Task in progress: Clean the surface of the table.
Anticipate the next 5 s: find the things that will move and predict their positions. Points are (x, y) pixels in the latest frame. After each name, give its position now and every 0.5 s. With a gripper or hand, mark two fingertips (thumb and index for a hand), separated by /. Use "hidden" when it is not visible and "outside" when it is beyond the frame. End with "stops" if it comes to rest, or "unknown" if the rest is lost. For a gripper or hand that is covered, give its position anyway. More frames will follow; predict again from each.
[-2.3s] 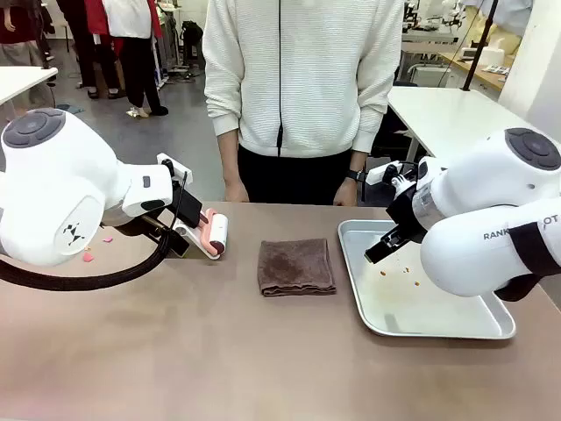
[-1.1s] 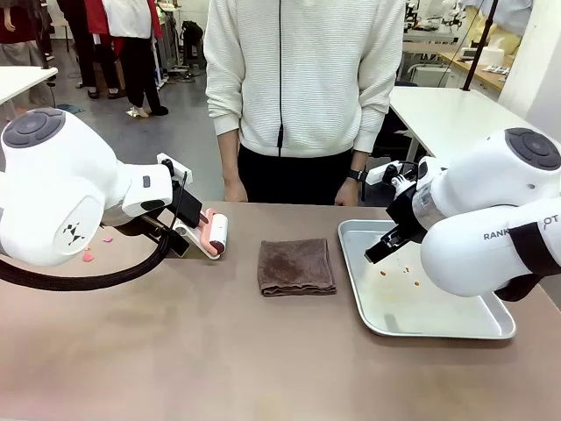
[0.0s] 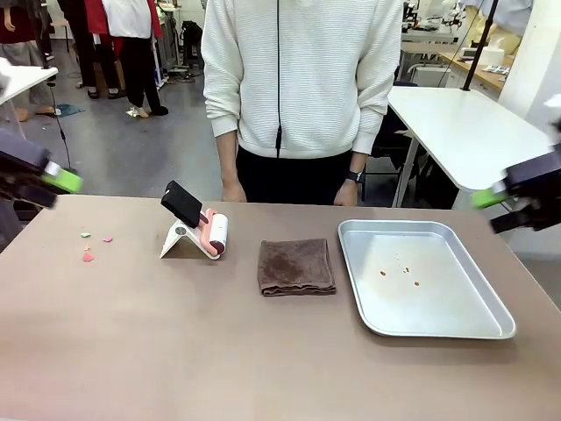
robot's left gripper: (72, 185)/(53, 202) outside outside outside outside (125, 149)/(107, 178) (203, 175)/(175, 192) (212, 196)/(182, 208) (208, 192)/(177, 205) (183, 178)/(149, 194) (184, 189)/(152, 206)
robot's right gripper: (496, 226)/(482, 198) outside outside outside outside (483, 205)/(461, 177) (362, 228)/(327, 213) (344, 238)/(309, 224) (342, 238)/(307, 225) (333, 255)/(296, 244) (323, 261)/(285, 253)

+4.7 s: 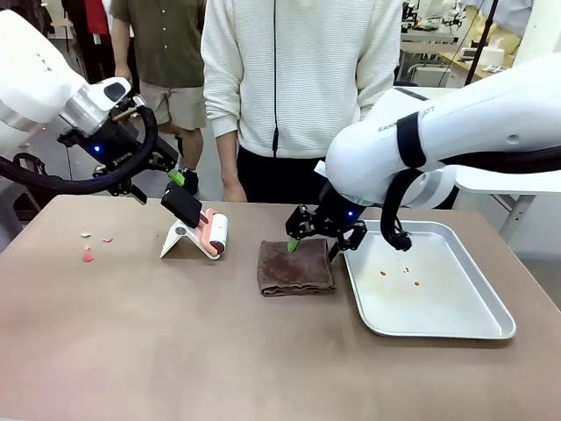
pink lint roller with black handle: (199, 220) (199, 220) (199, 220) (199, 220) (199, 220) (199, 220) (199, 220) (200, 219) (207, 200) (173, 171) (129, 141)
brown cloth: (296, 268) (296, 268) (296, 268) (296, 268) (296, 268) (296, 268) (297, 268) (298, 268) (298, 265) (310, 250) (326, 233)
orange paper scrap: (87, 249) (87, 249) (87, 247) (87, 249) (87, 248) (76, 255) stops
robot's left gripper: (183, 184)/(149, 200) (188, 189)/(159, 207) (188, 191)/(161, 211) (191, 192)/(164, 213) (187, 201)/(177, 210) (183, 207)/(183, 208) (186, 205)/(180, 209) (187, 204)/(180, 209) (191, 185)/(186, 191) (173, 152)/(170, 160) (90, 126)/(91, 138)
robot's right gripper: (329, 259)/(291, 248) (322, 261)/(284, 253) (330, 264)/(292, 258) (332, 266)/(295, 262) (331, 267)/(294, 261) (327, 269)/(300, 265) (317, 268)/(308, 267) (314, 267)/(311, 267) (313, 263)/(310, 262) (308, 226)/(305, 224) (344, 220)/(344, 217)

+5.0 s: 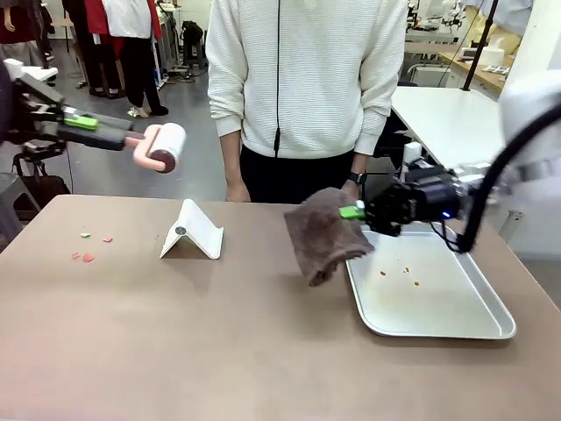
pink lint roller with black handle: (129, 141) (37, 172) (29, 212) stops
brown cloth: (326, 233) (423, 211) (517, 195) (523, 201) (522, 201) (522, 201) (522, 201) (522, 201) (518, 208) (496, 230) (459, 259)
hand on the right: (337, 206)/(344, 218) (336, 206)/(343, 218) (335, 206)/(342, 218) (334, 206)/(341, 218) (335, 206)/(342, 218) (325, 184)/(323, 197) (358, 169)/(379, 189) (366, 169)/(394, 192) (366, 170)/(392, 193) stops
robot's left gripper: (90, 126)/(91, 138) outside outside outside stops
robot's right gripper: (344, 220)/(344, 217) (446, 199)/(447, 195) (548, 184)/(550, 179) (557, 189)/(559, 185) (557, 189)/(559, 185) (557, 189)/(559, 185) (557, 189)/(559, 185) (557, 189)/(559, 185) (544, 195)/(546, 191) (509, 218)/(507, 215) (468, 252)/(465, 251)

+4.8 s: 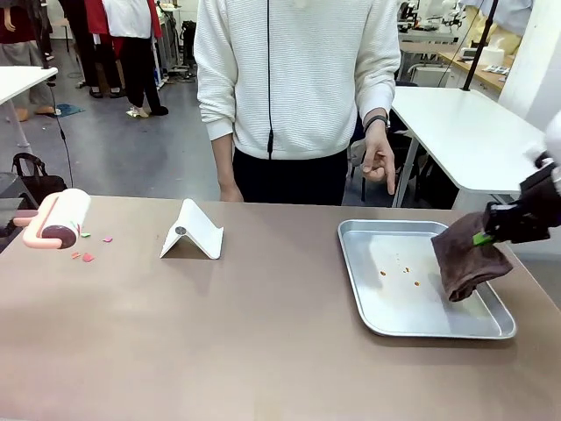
brown cloth: (469, 255) (443, 264) (420, 269) (401, 270) (390, 271) (403, 270) (417, 267) (432, 264) (415, 250) (448, 218) (489, 221)
hand on the left: (243, 205)/(236, 217) (239, 205)/(232, 217) (232, 205)/(226, 217) (222, 208)/(217, 220) (221, 215)/(216, 227) (226, 206)/(222, 218) (240, 203)/(234, 215) (253, 201)/(246, 213) (259, 198)/(253, 209) stops
hand on the right: (365, 171)/(391, 194) (360, 170)/(384, 194) (352, 182)/(370, 200) (341, 208)/(349, 216) (337, 214)/(344, 224) (338, 207)/(347, 216) (342, 206)/(350, 216) (346, 205)/(353, 215) (351, 204)/(358, 213) (350, 205)/(356, 215) (349, 207)/(355, 217)
robot's right gripper: (478, 244)/(475, 242) (451, 255)/(448, 254) (407, 261)/(404, 260) (382, 266)/(380, 265) (374, 269)/(372, 268) (400, 270)/(397, 270) (433, 267)/(430, 266) (431, 261)/(428, 259) (424, 239)/(423, 236) (462, 204)/(462, 201) (512, 205)/(513, 202)

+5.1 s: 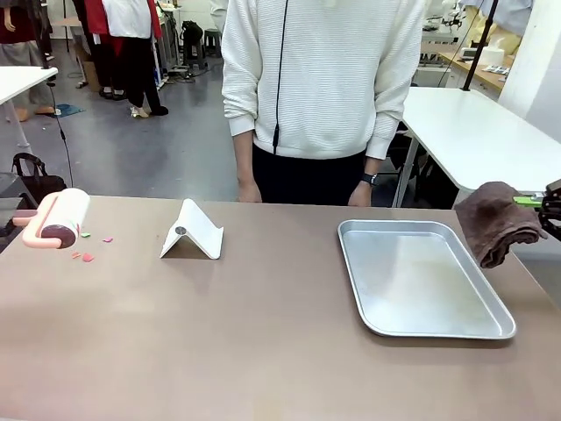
pink lint roller with black handle: (31, 216) (31, 216) (31, 216) (31, 216) (32, 220) (27, 235) (27, 242) (30, 246) (39, 244) (48, 237) (57, 220)
green paper scrap: (85, 235) (85, 235) (85, 235) (85, 235) (85, 235) (85, 235) (85, 235) (85, 235) (85, 235) (87, 227) (93, 206)
red paper scrap: (88, 258) (88, 258) (88, 258) (88, 258) (88, 258) (88, 258) (88, 258) (88, 258) (88, 258) (91, 250) (100, 230)
robot's left gripper: outside outside outside outside outside outside outside outside outside (27, 235)/(24, 243) (65, 227)/(62, 234)

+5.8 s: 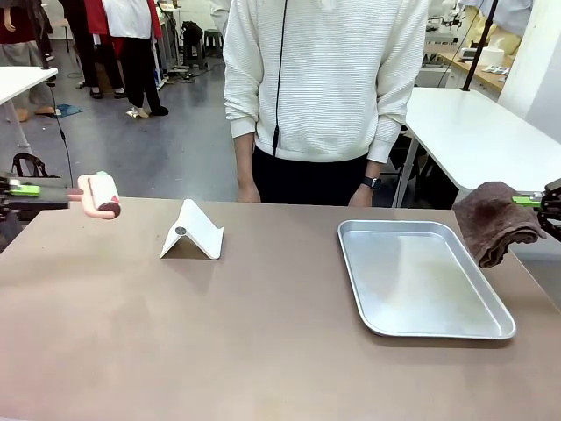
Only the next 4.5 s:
pink lint roller with black handle: (73, 195) (21, 242) (0, 261) (0, 261) (0, 261) (5, 242) (111, 215) (189, 218) (204, 219) (209, 218)
brown cloth: (496, 222) (496, 222) (496, 222) (496, 222) (494, 221) (439, 214) (351, 209) (309, 244) (307, 256) (312, 261)
green paper scrap: (102, 174) hidden (1, 227) (1, 227) (2, 225) (55, 207) (177, 191) (231, 209) (238, 213) (239, 213)
red paper scrap: (115, 199) hidden hidden hidden hidden (32, 253) (151, 244) (225, 248) (236, 246) (239, 242)
robot's left gripper: (34, 193)/(34, 202) outside outside outside outside outside (77, 187)/(78, 200) (173, 208)/(167, 215) (198, 204)/(190, 210) (196, 201)/(188, 207)
robot's right gripper: (511, 207)/(512, 203) (511, 207)/(512, 203) (511, 207)/(512, 203) (511, 207)/(512, 203) (511, 207)/(512, 203) (450, 198)/(450, 194) (354, 190)/(353, 186) (306, 230)/(304, 227) (313, 247)/(312, 244) (313, 247)/(311, 244)

